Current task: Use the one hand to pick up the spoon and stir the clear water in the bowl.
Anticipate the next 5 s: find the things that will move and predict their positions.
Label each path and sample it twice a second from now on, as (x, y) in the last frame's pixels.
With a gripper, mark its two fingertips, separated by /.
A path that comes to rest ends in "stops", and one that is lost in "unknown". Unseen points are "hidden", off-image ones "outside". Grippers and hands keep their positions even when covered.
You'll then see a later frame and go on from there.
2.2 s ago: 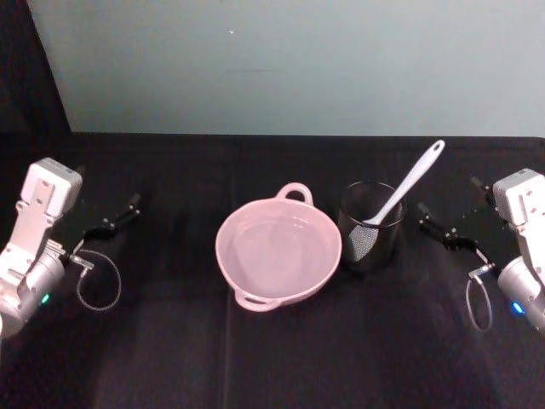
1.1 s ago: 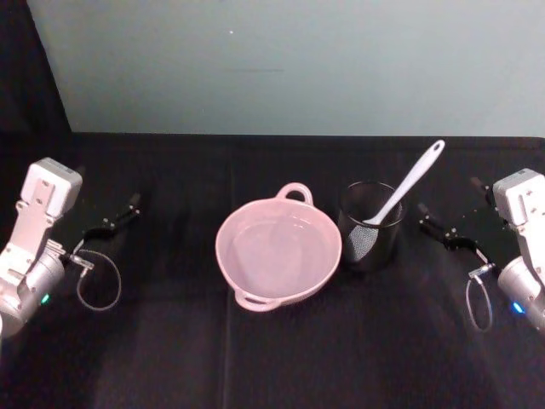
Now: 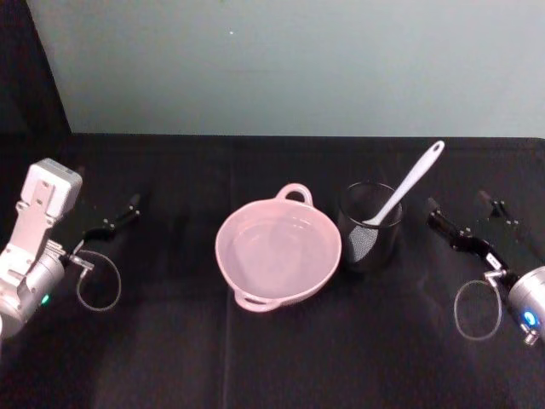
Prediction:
white spatula spoon: (393, 203) (393, 203) (393, 203) (393, 203) (393, 203) (393, 202) (391, 196) (388, 180) (386, 161) (384, 143) (383, 135)
robot's right gripper: (428, 205)/(476, 196) (414, 177)/(448, 182) (411, 157)/(440, 169) (414, 146)/(442, 159) (413, 144)/(438, 155) (422, 144)/(433, 149) (427, 137)/(431, 139) (398, 109)/(403, 107) (377, 76)/(382, 73) (376, 59)/(382, 56) (377, 59)/(383, 56)

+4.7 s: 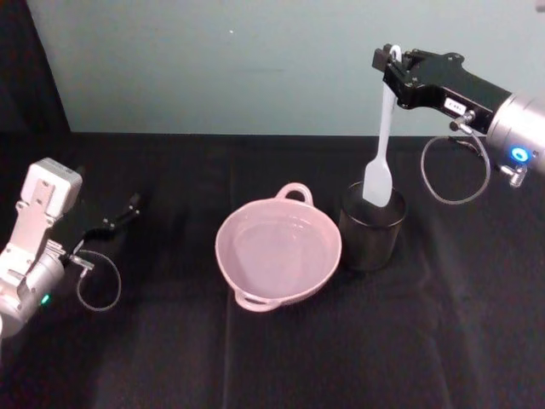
white spatula spoon: (383, 135) (382, 134) (358, 131) (284, 154) (275, 205) (286, 198) (296, 191) (306, 192) (278, 207) (259, 191) (293, 182)
robot's right gripper: (376, 59)/(382, 56) (377, 60)/(383, 56) (350, 48)/(356, 44) (258, 89)/(263, 85) (257, 139)/(261, 135) (239, 138)/(243, 135) (261, 111)/(266, 109) (295, 126)/(299, 123) (264, 141)/(269, 138) (247, 124)/(251, 121) (282, 107)/(286, 105)

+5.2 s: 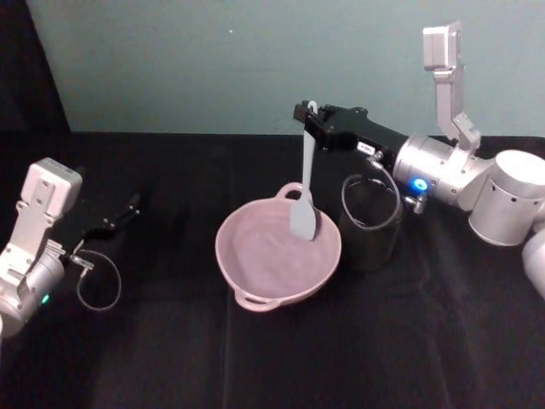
white spatula spoon: (307, 178) (288, 182) (269, 185) (263, 191) (265, 198) (267, 204) (255, 191) (286, 177) (300, 184) (294, 182) (288, 181)
robot's right gripper: (297, 113)/(301, 111) (269, 139)/(273, 136) (240, 131)/(244, 128) (263, 113)/(268, 110) (281, 126)/(286, 122) (244, 142)/(249, 138) (229, 129)/(234, 126) (273, 111)/(278, 108) (280, 127)/(285, 124) (236, 147)/(240, 143) (231, 126)/(236, 122)

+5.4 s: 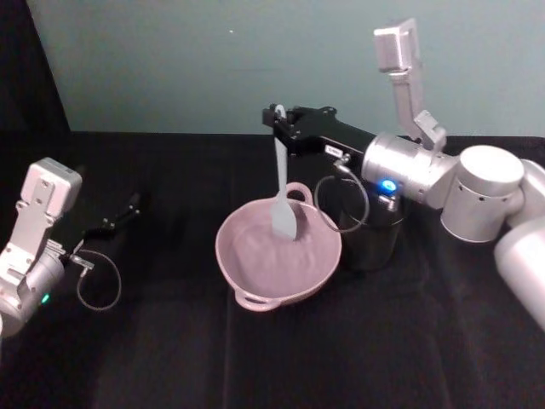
white spatula spoon: (283, 180) (267, 196) (259, 206) (280, 195) (301, 183) (274, 204) (239, 195) (266, 177) (273, 174) stops
robot's right gripper: (266, 117)/(270, 114) (276, 134)/(281, 131) (228, 142)/(232, 139) (242, 117)/(247, 114) (286, 120)/(291, 117) (258, 140)/(263, 137) (215, 130)/(220, 127) (240, 110)/(245, 107) (280, 120)/(285, 117) (244, 137)/(249, 134) (257, 106)/(262, 102)

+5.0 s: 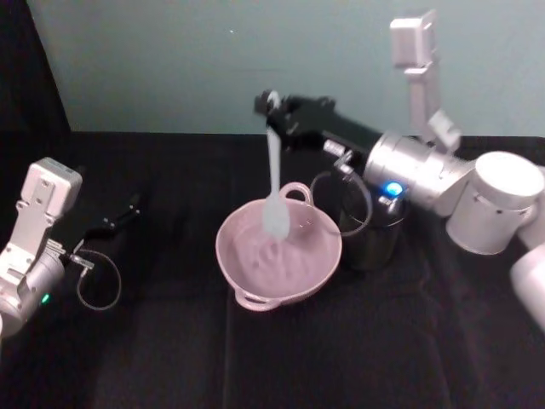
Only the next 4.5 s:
white spatula spoon: (275, 173) (323, 173) (371, 173) (377, 189) (382, 195) (385, 195) stops
robot's right gripper: (257, 106)/(262, 102) (370, 32)/(377, 29) (395, 91)/(400, 90) (394, 123)/(398, 123) (397, 128)/(402, 128) (402, 138)/(421, 139) (400, 168)/(437, 165) (439, 210)/(481, 194) (442, 228)/(487, 205) (435, 187)/(483, 161)

